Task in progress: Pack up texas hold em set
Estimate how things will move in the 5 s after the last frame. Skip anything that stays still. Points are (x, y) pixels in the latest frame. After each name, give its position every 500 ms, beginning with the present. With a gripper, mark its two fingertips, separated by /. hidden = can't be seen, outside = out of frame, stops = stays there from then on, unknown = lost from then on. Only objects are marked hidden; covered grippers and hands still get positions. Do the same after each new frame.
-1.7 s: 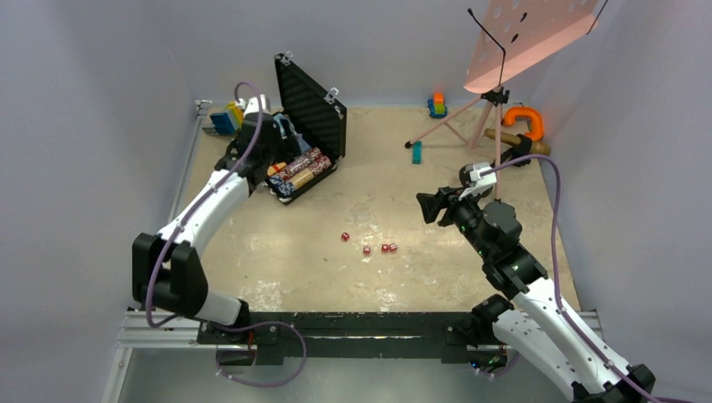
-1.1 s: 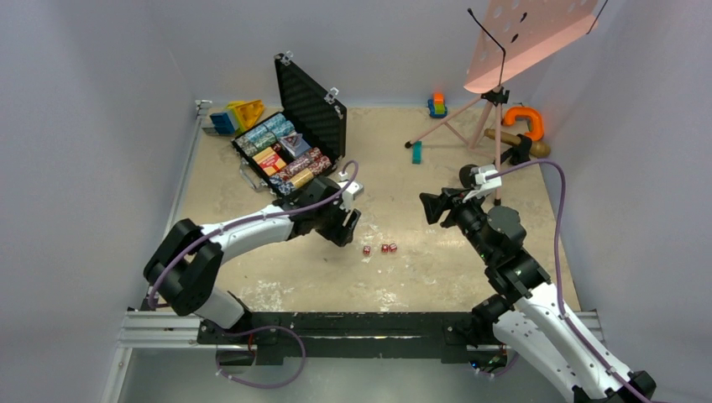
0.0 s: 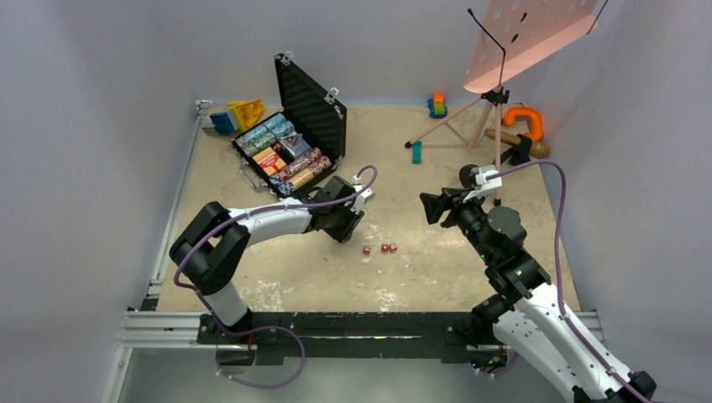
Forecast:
robot's left gripper: (343, 232)/(350, 237) (344, 231)/(345, 232) (305, 170)/(306, 170) (283, 145)/(284, 144) (279, 145)/(280, 145) (280, 152)/(281, 152) (281, 152)/(282, 151) (279, 152)/(282, 150) (278, 152)/(283, 148) (273, 146)/(279, 142) (281, 160)/(292, 156)

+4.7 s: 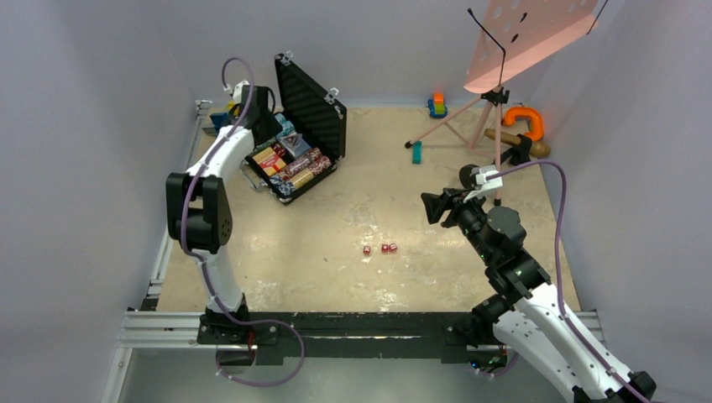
robot's left gripper: (269, 134)/(276, 130) (304, 191)/(315, 188) (347, 241)/(358, 243) (359, 243)/(370, 246) (360, 246)/(370, 249) (361, 248)/(370, 250) (362, 249)/(367, 250) (332, 210)/(337, 209) (292, 153)/(296, 150) (282, 153)/(286, 151) (283, 156)/(287, 153)

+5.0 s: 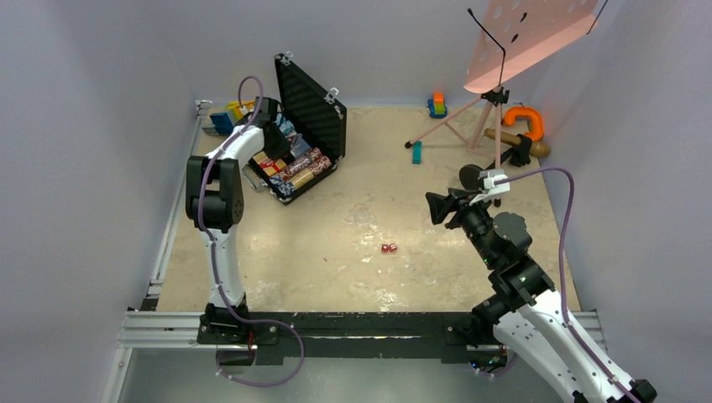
robot's left gripper: (283, 156)/(287, 153) (282, 156)/(287, 153) (281, 155)/(288, 151) (274, 148)/(281, 144) (316, 198)/(326, 197) (364, 230)/(376, 233) (373, 245)/(386, 249) (374, 247)/(387, 250) stops

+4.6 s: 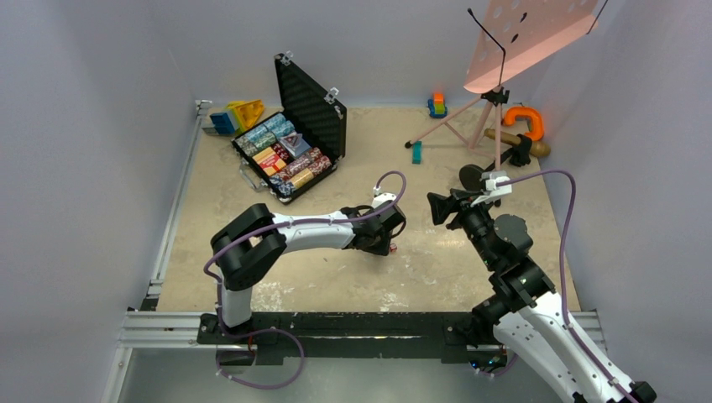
robot's left gripper: (376, 247)/(385, 249) (379, 246)/(384, 247) (336, 208)/(341, 207) (295, 165)/(299, 162) (286, 154)/(289, 151) (285, 158)/(289, 155) (286, 158)/(290, 156) (283, 158)/(290, 153) (278, 155)/(285, 150) (279, 154)/(289, 149) (349, 217)/(362, 215)

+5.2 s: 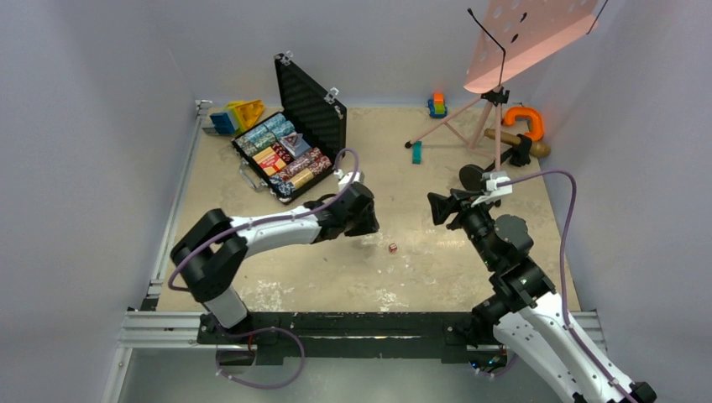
robot's left gripper: (364, 227)/(377, 225) (383, 240)/(396, 238) (382, 247)/(394, 245) (387, 248)/(399, 246) (393, 248)/(398, 247) (346, 214)/(351, 212) (288, 153)/(293, 151) (283, 156)/(288, 154) (288, 160)/(292, 157) stops

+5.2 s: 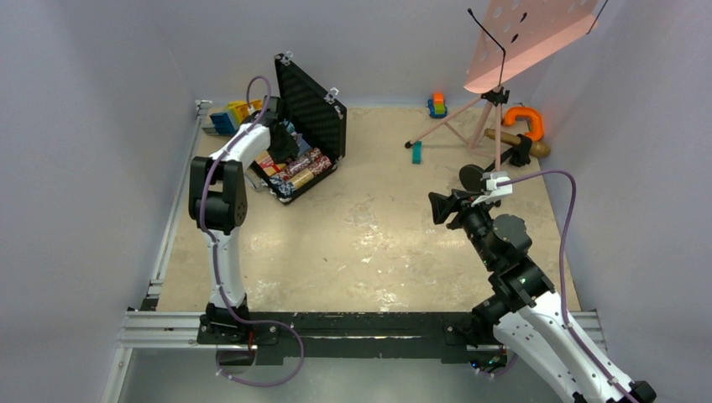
black poker case: (293, 134) (293, 134) (293, 134) (293, 134) (293, 134) (291, 135) (286, 143) (283, 154) stops
robot's left gripper: (286, 161)/(295, 156) (269, 147)/(288, 138) (254, 154)/(278, 151) (251, 182)/(276, 182) (247, 183)/(272, 183) (246, 183)/(271, 183) (240, 184)/(265, 183) (242, 184)/(265, 182) (257, 176)/(266, 173) (265, 178)/(266, 178) (263, 185)/(263, 185)
robot's right gripper: (430, 192)/(451, 189) (428, 193)/(449, 190) (403, 187)/(421, 183) (364, 155)/(378, 155) (354, 123)/(364, 126) (334, 103)/(343, 103) (313, 131)/(321, 129) (330, 153)/(340, 149) (385, 157)/(399, 151) (410, 165)/(425, 160) (414, 167)/(429, 162)

